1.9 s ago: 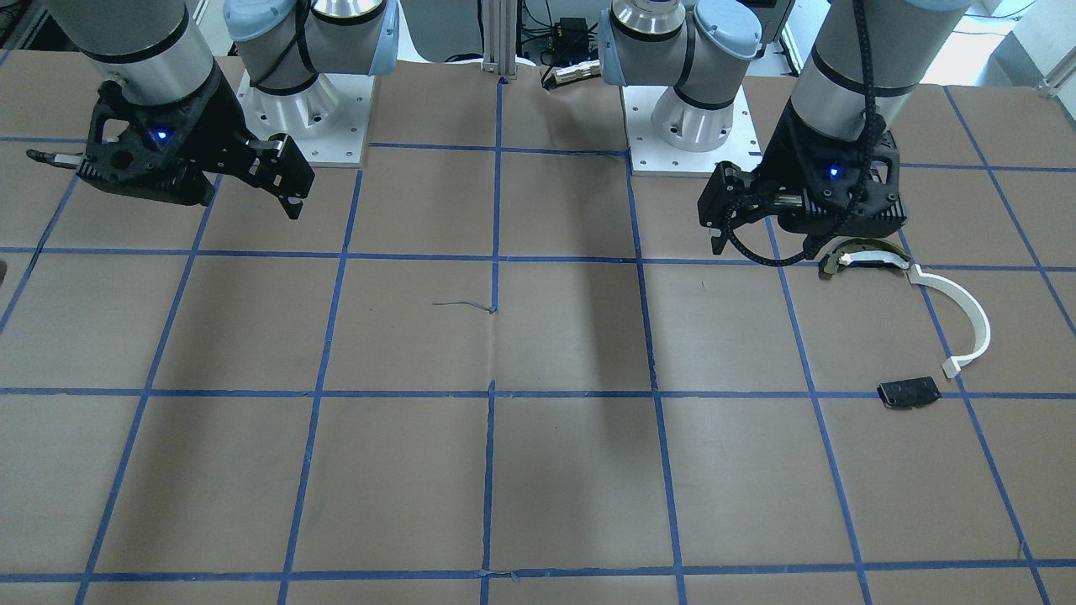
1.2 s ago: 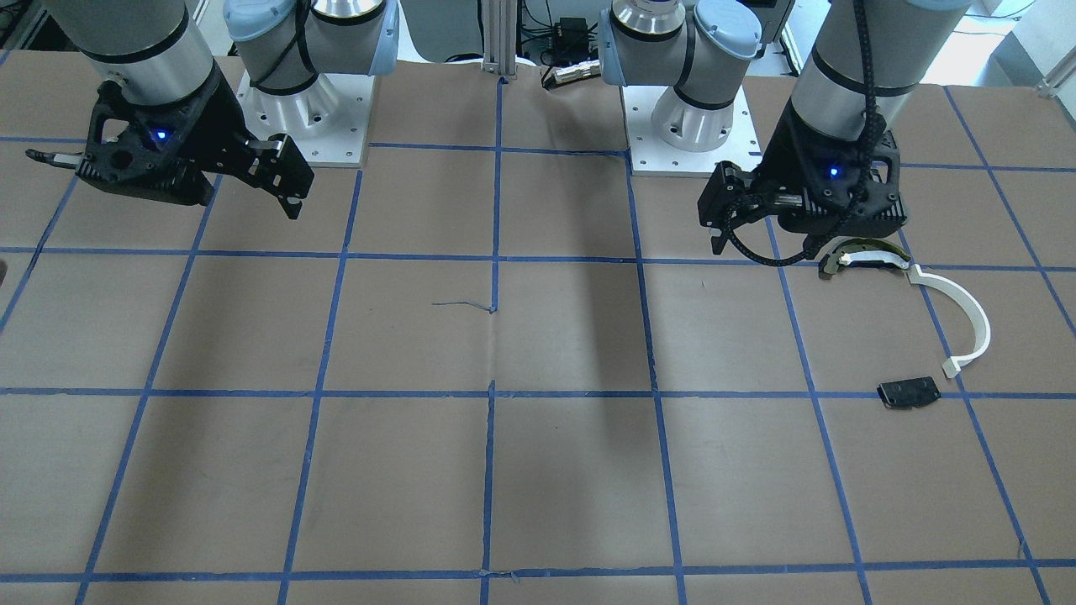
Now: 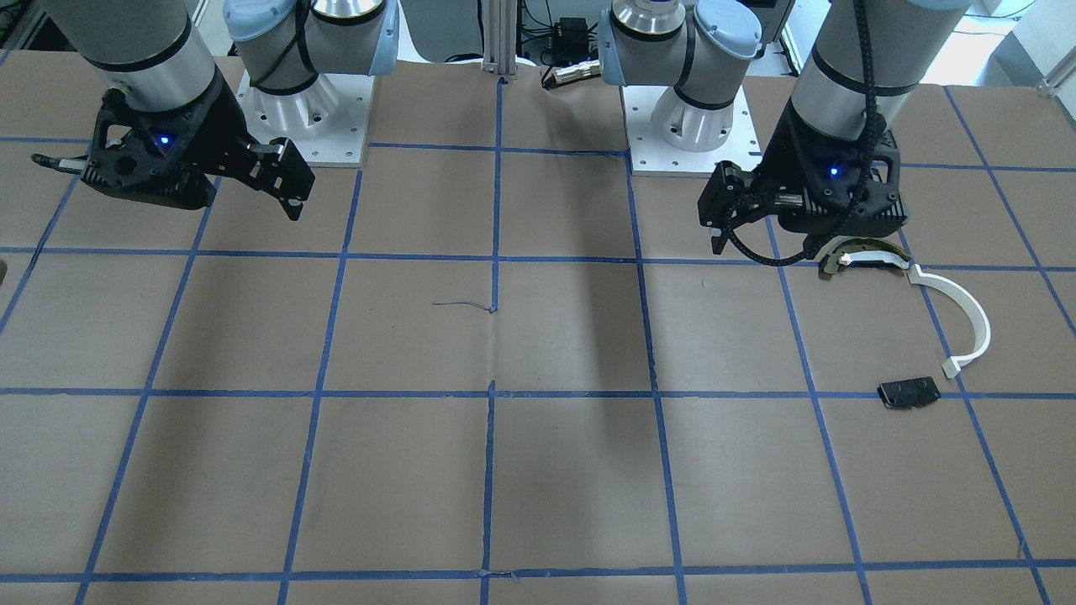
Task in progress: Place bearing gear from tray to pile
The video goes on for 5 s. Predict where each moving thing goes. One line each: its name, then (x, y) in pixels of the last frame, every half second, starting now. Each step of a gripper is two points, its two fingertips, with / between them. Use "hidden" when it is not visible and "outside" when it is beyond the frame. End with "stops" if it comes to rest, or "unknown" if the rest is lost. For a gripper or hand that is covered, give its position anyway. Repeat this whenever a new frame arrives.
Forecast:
robot's right gripper: (295, 213)/(215, 199) (289, 217)/(210, 203) (204, 235)/(133, 212) (95, 250)/(29, 231) outside outside outside outside outside outside outside

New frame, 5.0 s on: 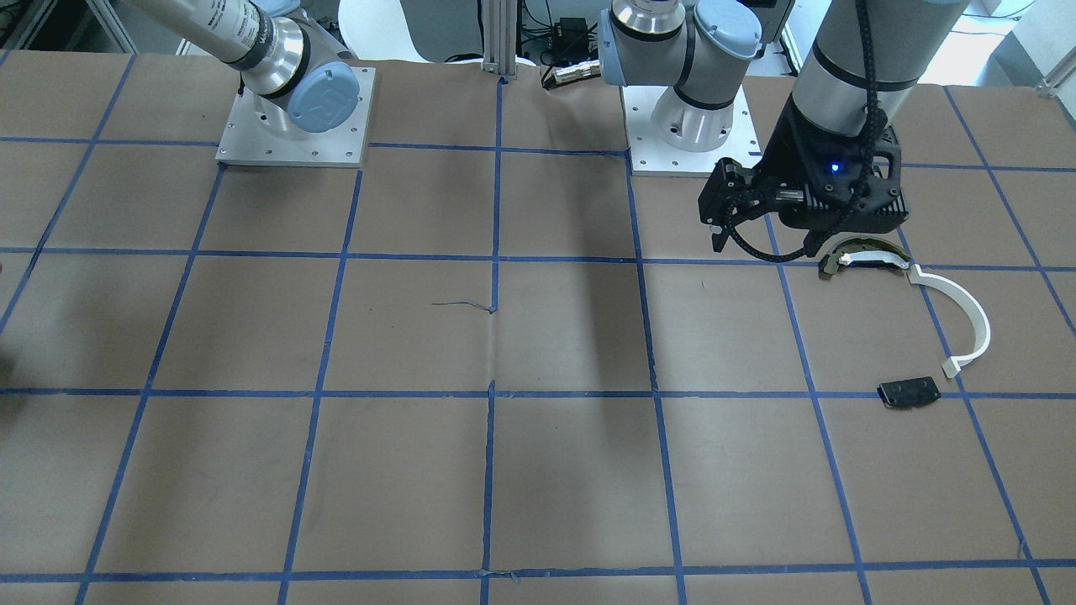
robot's left gripper: (805, 251)/(722, 247) (817, 251)/(734, 249) (818, 251)/(735, 248) (822, 250)/(739, 248) (824, 250)/(741, 247) (817, 241)/(735, 238) (764, 258)/(687, 256) (623, 316)/(555, 318) (550, 339)/(489, 340) (537, 343)/(479, 343) (534, 339)/(477, 339)
robot's right gripper: outside outside (144, 415)/(125, 413) (420, 383)/(404, 380) (502, 351)/(487, 349) (515, 345)/(494, 343) (443, 383)/(383, 366) (176, 351)/(112, 328) (37, 291)/outside outside outside

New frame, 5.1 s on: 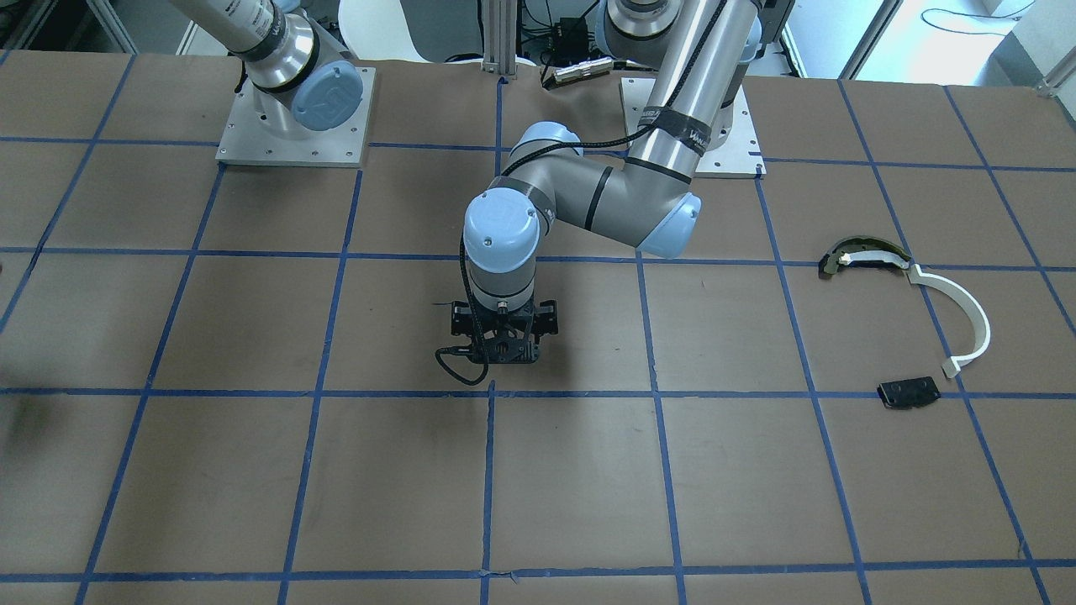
robot's left gripper: (534, 339)/(477, 339) (526, 340)/(485, 341) (516, 343)/(501, 344) (650, 356)/(634, 357) (855, 342)/(839, 341) (907, 340)/(892, 339) (920, 341)/(891, 340) (949, 333)/(903, 332) (944, 338)/(891, 336) (845, 340)/(794, 340) (761, 337)/(712, 337)
robot's right gripper: outside outside outside outside outside outside outside (59, 379)/(42, 374) (348, 376)/(333, 370) (490, 348)/(475, 342) (519, 343)/(504, 337)

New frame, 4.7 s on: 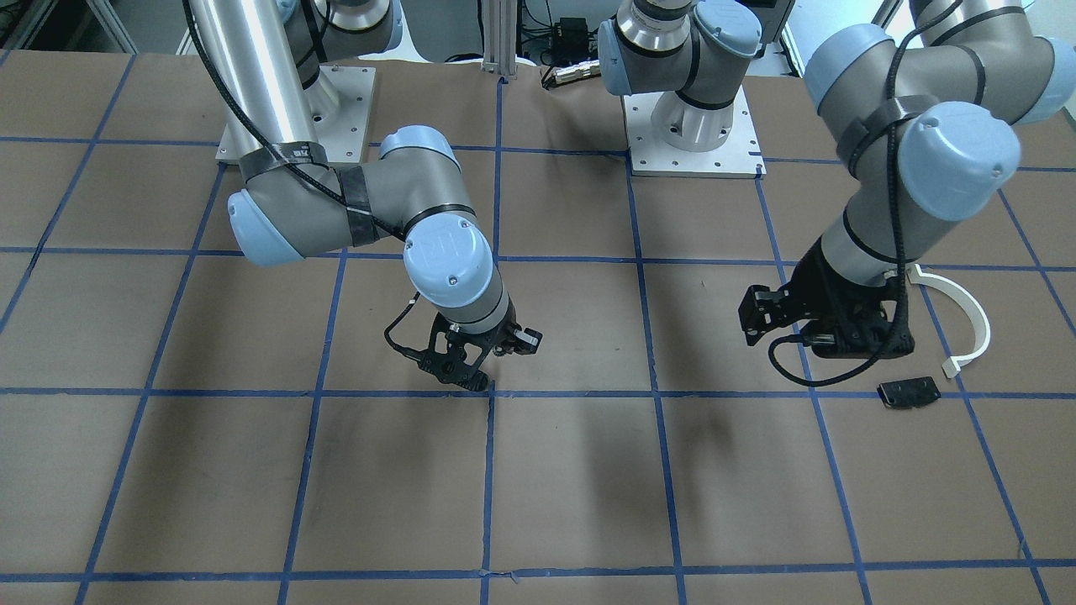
robot's left gripper: (803, 340)/(752, 340) (734, 333)/(686, 333) (673, 322)/(627, 322) (573, 331)/(530, 332) (527, 341)/(487, 343) (528, 343)/(488, 345) (530, 342)/(499, 343) (525, 346)/(510, 346) (666, 345)/(650, 345) (862, 333)/(845, 331) (887, 351)/(872, 349)
robot's right gripper: (509, 346)/(495, 340) (523, 341)/(503, 333) (475, 371)/(421, 348) (289, 326)/(221, 304) (227, 266)/(153, 244) (267, 245)/(188, 229) (283, 239)/(203, 225) stops

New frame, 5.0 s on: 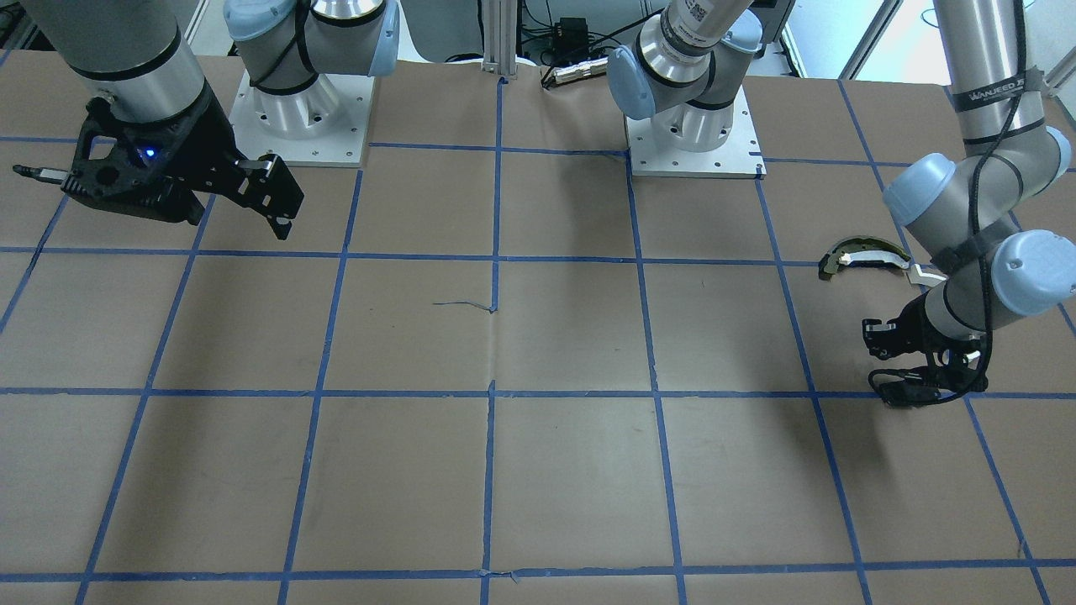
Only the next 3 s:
robot's left gripper: (887, 350)/(872, 349) (884, 353)/(867, 352) (909, 346)/(857, 341) (876, 326)/(809, 323) (787, 272)/(707, 266) (780, 220)/(698, 214) (786, 216)/(704, 210)

